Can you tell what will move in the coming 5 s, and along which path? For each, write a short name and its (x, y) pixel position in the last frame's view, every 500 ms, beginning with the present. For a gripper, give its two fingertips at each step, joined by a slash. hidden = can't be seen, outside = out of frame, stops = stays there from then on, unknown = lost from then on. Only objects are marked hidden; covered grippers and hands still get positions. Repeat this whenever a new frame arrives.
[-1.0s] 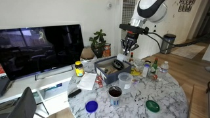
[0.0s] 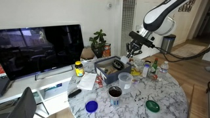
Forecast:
small translucent plastic cup: (124, 60) (129, 64) (135, 69) (148, 74) (154, 76) (158, 82) (162, 88) (165, 95) (165, 96) stops
gripper: (128, 58)/(128, 58) (128, 57)/(127, 57) (136, 65)/(136, 65) (152, 70)/(151, 70) (154, 71)/(153, 71) (165, 80)/(164, 80) (169, 86)/(168, 86) (168, 90)/(167, 90) (167, 91)/(166, 91) (166, 91)/(163, 91) (166, 89)/(159, 90)

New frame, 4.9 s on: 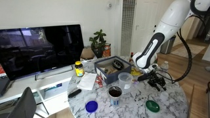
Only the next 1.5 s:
gripper: (166, 90)/(160, 91) (163, 80)/(152, 82) (161, 67)/(148, 67) (164, 55)/(148, 54)

